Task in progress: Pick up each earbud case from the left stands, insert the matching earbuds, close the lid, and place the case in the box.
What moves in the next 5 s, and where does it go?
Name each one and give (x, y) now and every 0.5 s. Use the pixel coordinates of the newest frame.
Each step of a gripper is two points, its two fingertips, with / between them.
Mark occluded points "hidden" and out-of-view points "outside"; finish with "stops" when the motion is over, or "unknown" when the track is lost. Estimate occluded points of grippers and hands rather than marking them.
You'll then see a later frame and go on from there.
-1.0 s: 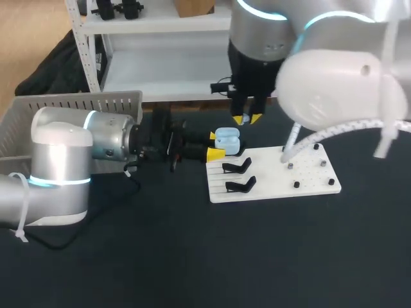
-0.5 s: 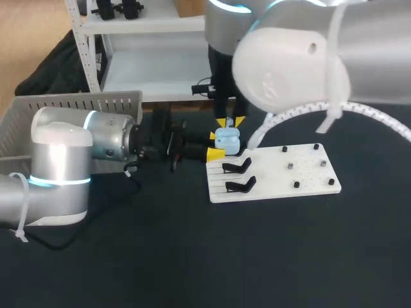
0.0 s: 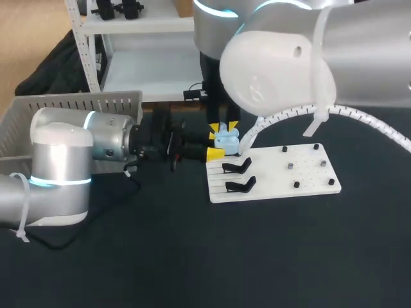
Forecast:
robot's right gripper: (221, 125)/(229, 124) (222, 130)/(230, 129) (222, 132)/(230, 131) (221, 133)/(229, 132) (223, 133)/(231, 132) (224, 134)/(232, 133) (224, 133)/(232, 132) stops

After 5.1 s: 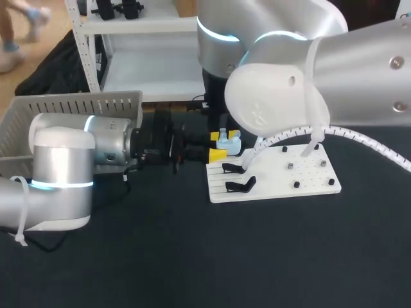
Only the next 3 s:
robot's right gripper: (221, 133)/(229, 132) (222, 136)/(229, 135) (221, 136)/(231, 134) (219, 114)/(261, 111) (238, 112)/(279, 111) (236, 121)/(277, 120) (234, 124)/(276, 123)

